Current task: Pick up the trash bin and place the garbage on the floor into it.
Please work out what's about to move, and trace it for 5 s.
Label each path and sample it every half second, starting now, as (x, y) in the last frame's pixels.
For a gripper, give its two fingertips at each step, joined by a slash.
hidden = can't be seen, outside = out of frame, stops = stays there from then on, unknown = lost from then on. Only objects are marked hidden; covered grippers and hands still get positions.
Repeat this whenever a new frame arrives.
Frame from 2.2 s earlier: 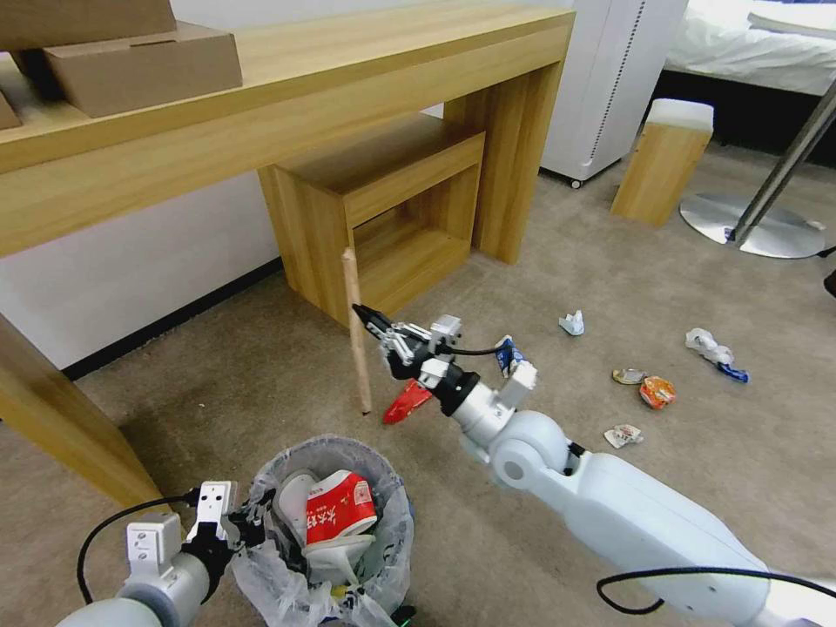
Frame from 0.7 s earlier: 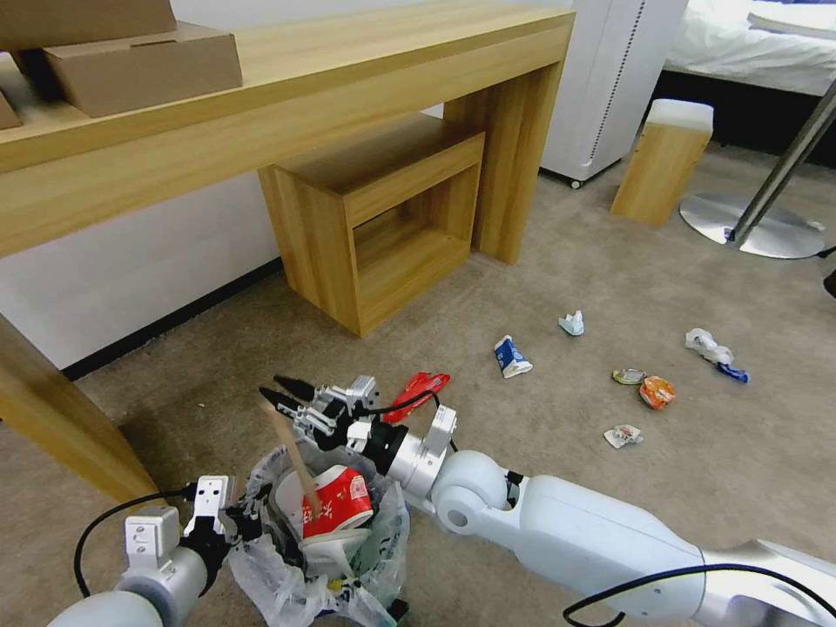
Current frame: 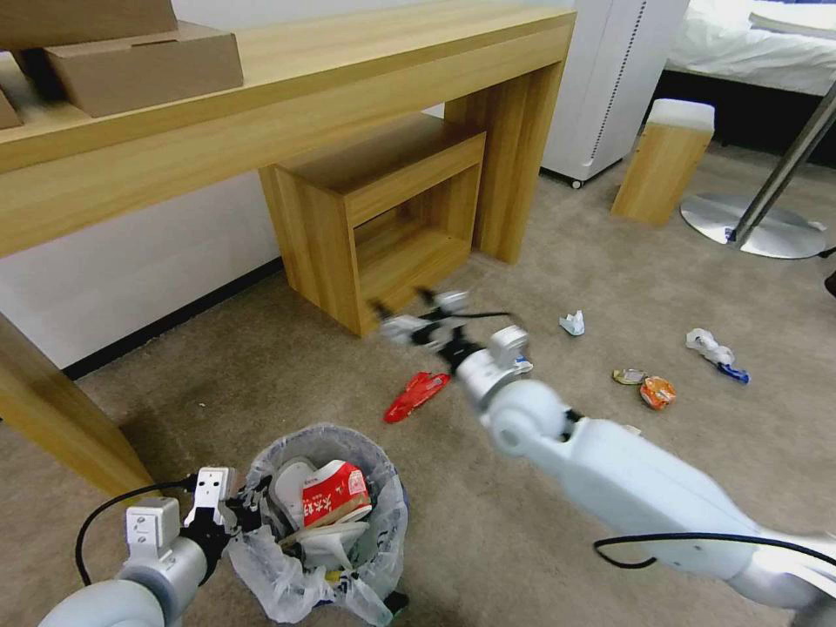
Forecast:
trash bin with plastic liner: (319, 522) (311, 496) (310, 510) (302, 520) (306, 520) (310, 507) (313, 507) (306, 506) (303, 510) (305, 512) (308, 515)
light brown stick: (324, 521) (319, 499) (314, 512) (306, 512) (311, 521) (315, 504) (322, 504) (315, 505) (311, 510) (313, 512) (316, 515)
red wrapper: (415, 396) (415, 396) (415, 396) (415, 396) (415, 396) (415, 396) (415, 396) (415, 396) (416, 401) (416, 413) (416, 425)
blue and white carton: (512, 357) (512, 357) (512, 357) (512, 357) (512, 357) (512, 357) (512, 357) (512, 357) (513, 361) (516, 371) (518, 382)
robot's left gripper: (269, 483)/(269, 483) (262, 459)/(262, 459) (253, 478)/(254, 478) (239, 489)/(239, 489) (238, 494)/(238, 493) (242, 489)/(242, 489) (248, 492)/(249, 492) (241, 496)/(242, 495) stops
robot's right gripper: (402, 290)/(357, 303) (574, 328)/(523, 332) (645, 397)/(587, 395) (653, 409)/(592, 406) (640, 426)/(581, 422) (653, 413)/(592, 411) (645, 412)/(583, 410) (629, 411)/(568, 410) (624, 412)/(563, 412) (619, 407)/(559, 410) (606, 407)/(547, 411)

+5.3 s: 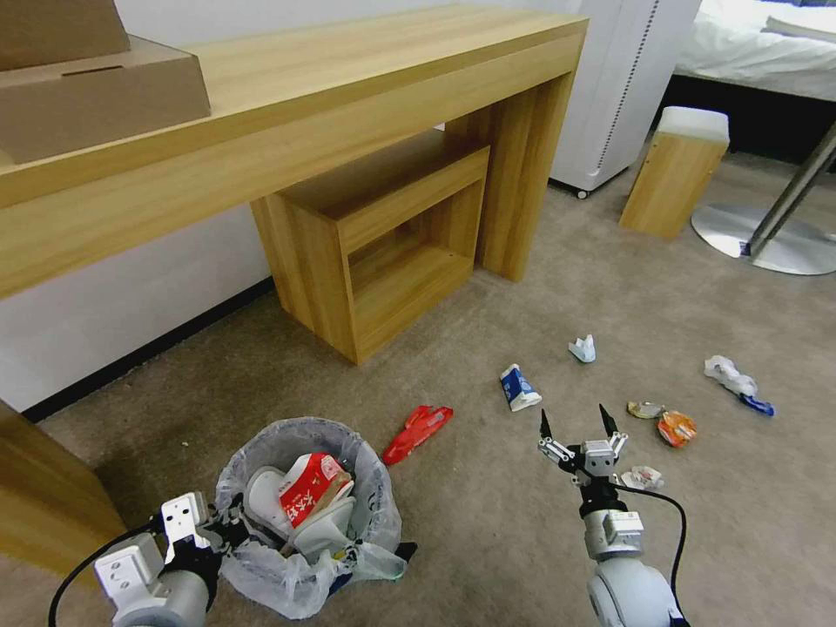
trash bin with plastic liner: (310, 516) (308, 518) (306, 519) (307, 517) (309, 517) (310, 517) (310, 520) (310, 525) (318, 531) (324, 529) (330, 534)
light brown stick: (317, 516) (316, 518) (314, 519) (315, 517) (316, 518) (318, 518) (317, 522) (317, 527) (324, 532) (329, 532) (335, 537)
red wrapper: (417, 432) (418, 449) (419, 466) (419, 473) (430, 474) (441, 475) (477, 480) (494, 483) stops
blue and white carton: (520, 388) (523, 403) (526, 417) (528, 423) (541, 428) (555, 433) (600, 455) (621, 464) stops
robot's left gripper: (240, 499)/(241, 499) (241, 502)/(241, 502) (241, 502)/(241, 502) (237, 499)/(237, 499) (238, 497)/(238, 497) (241, 496)/(241, 496) (242, 501)/(242, 501) (241, 505)/(242, 505) (250, 510)/(250, 510) (255, 510)/(255, 510) (262, 513)/(262, 513)
robot's right gripper: (602, 408)/(544, 412) (588, 410)/(532, 415) (586, 410)/(529, 417) (585, 410)/(529, 417) (582, 412)/(527, 420) (569, 413)/(515, 421) (566, 414)/(512, 423) (572, 412)/(516, 418) (589, 406)/(532, 411) (583, 407)/(526, 414) (577, 409)/(522, 416)

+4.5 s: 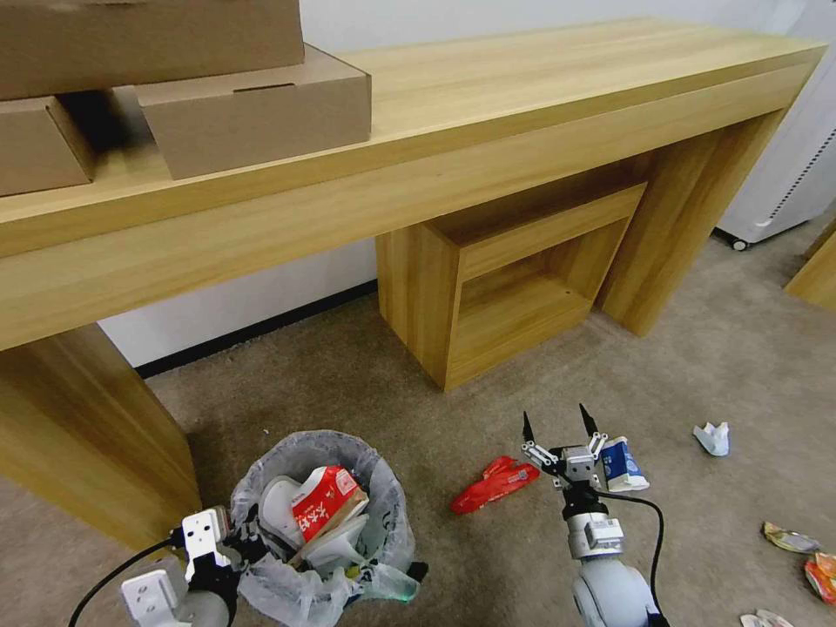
trash bin with plastic liner: (324, 529) (330, 534) (336, 538) (338, 539) (333, 538) (324, 533) (307, 522) (308, 521) (312, 527) (318, 534) (322, 536)
light brown stick: (329, 532) (335, 537) (340, 541) (341, 543) (337, 542) (328, 537) (312, 525) (314, 524) (319, 530) (324, 537) (329, 538)
robot's left gripper: (255, 510)/(255, 510) (262, 513)/(262, 513) (268, 518)/(269, 518) (272, 521)/(272, 520) (267, 518)/(268, 518) (261, 516)/(261, 516) (241, 500)/(241, 500) (236, 497)/(236, 497) (246, 506)/(247, 506) (252, 506)/(252, 506) (262, 517)/(262, 517)
robot's right gripper: (583, 407)/(526, 414) (577, 409)/(522, 416) (574, 409)/(519, 416) (574, 408)/(519, 415) (583, 403)/(527, 409) (587, 403)/(532, 405) (567, 376)/(518, 368) (540, 411)/(494, 399) (506, 459)/(461, 446) (515, 487)/(470, 472) (519, 483)/(475, 469)

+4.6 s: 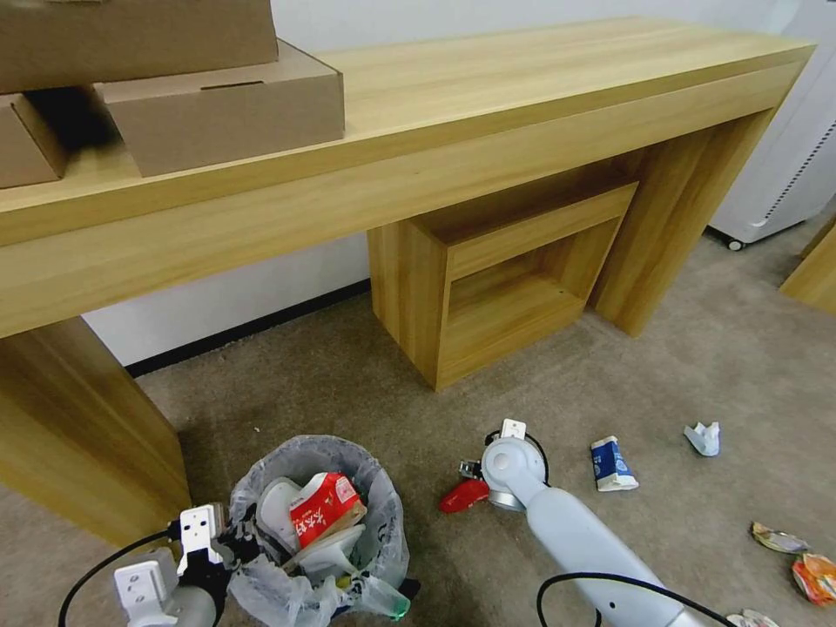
trash bin with plastic liner: (319, 536) (323, 536) (328, 536) (333, 536) (336, 538) (333, 539) (333, 542) (333, 544) stops
light brown stick: (325, 538) (329, 538) (334, 538) (338, 540) (340, 543) (338, 545) (337, 548) (337, 550) (336, 551) (340, 558) (345, 560)
red wrapper: (483, 483) (483, 484) (482, 485) (482, 489) (483, 491) (483, 403) (424, 339) (368, 379) (341, 453) (330, 478) (332, 488)
robot's left gripper: (253, 508)/(254, 508) (263, 518)/(264, 518) (261, 505)/(261, 505) (265, 511)/(266, 511) (268, 513)/(268, 513) (266, 514)/(267, 514) (264, 513)/(264, 512) (265, 519)/(265, 519) (263, 520)/(263, 519) (266, 521)/(266, 521) (271, 521)/(272, 521)
robot's right gripper: (513, 485)/(469, 471) (522, 485)/(479, 470) (519, 483)/(476, 468) (519, 485)/(485, 474) (507, 477)/(496, 473) (507, 431)/(507, 431) (472, 278)/(472, 278) (379, 334)/(379, 334) (355, 406)/(355, 406) (343, 445)/(343, 446) (346, 428)/(331, 440)

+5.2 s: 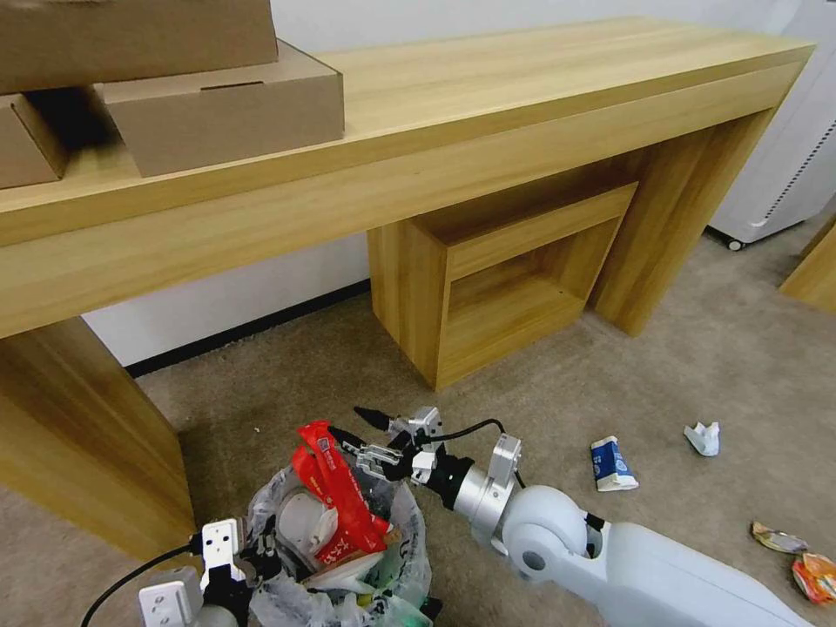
robot's left gripper: (273, 522)/(273, 522) (271, 522)/(271, 522) (271, 514)/(272, 514) (274, 507)/(275, 507) (278, 504)/(278, 504) (275, 512)/(275, 512) (278, 517)/(278, 517) (277, 510)/(277, 510) (275, 516)/(275, 515) stops
robot's right gripper: (357, 412)/(334, 431) (411, 335)/(367, 356) (599, 371)/(545, 366) (703, 379)/(639, 376) (711, 395)/(652, 400) (686, 435)/(635, 438) (676, 451)/(626, 453) (657, 458)/(610, 458) (645, 444)/(598, 445) (644, 453)/(598, 453) (639, 460)/(594, 461)

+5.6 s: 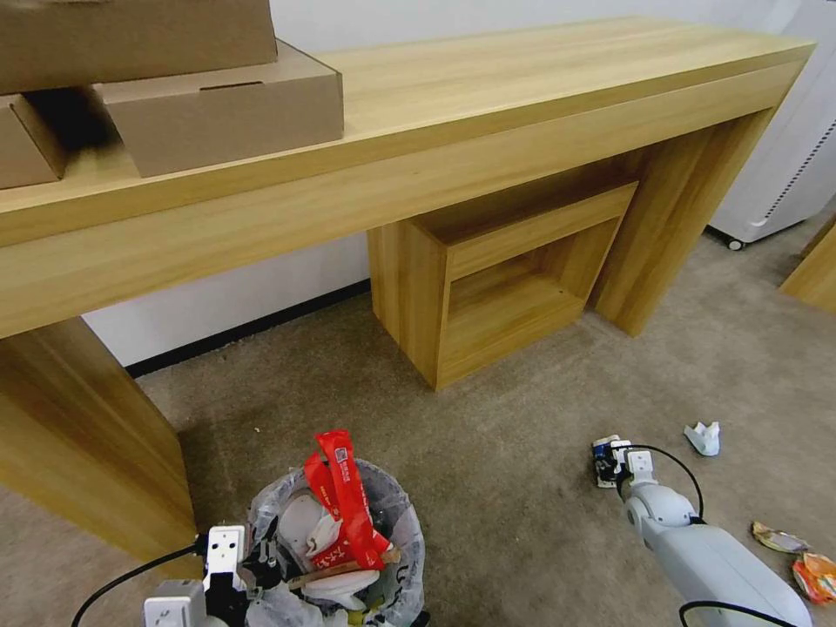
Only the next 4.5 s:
trash bin with plastic liner: (337, 556) (335, 552) (335, 544) (335, 541) (333, 544) (328, 542) (327, 541) (326, 543) (324, 540) (322, 532)
light brown stick: (344, 570) (342, 564) (343, 555) (344, 553) (342, 552) (336, 550) (334, 551) (334, 554) (334, 552) (334, 543)
red wrapper: (344, 498) (343, 493) (341, 484) (340, 481) (337, 484) (331, 480) (327, 476) (329, 477) (348, 483) (372, 484)
blue and white carton: (610, 462) (604, 432) (558, 364) (451, 340) (367, 403) (328, 469) (316, 500) (309, 511) (315, 529) (305, 524)
robot's left gripper: (274, 522)/(275, 522) (273, 521)/(273, 521) (272, 510)/(272, 510) (271, 505)/(271, 505) (272, 509)/(273, 509) (266, 506)/(267, 506) (259, 498)/(260, 498) (263, 506)/(264, 506) (263, 507)/(263, 507) (263, 498)/(264, 498)
robot's right gripper: (619, 457)/(598, 458) (604, 445)/(604, 445) (601, 387)/(601, 387) (468, 326)/(468, 326) (381, 374)/(381, 374) (317, 455)/(317, 455) (326, 504)/(326, 504) (308, 491)/(307, 497) (315, 450)/(301, 483) (420, 281)/(383, 303)

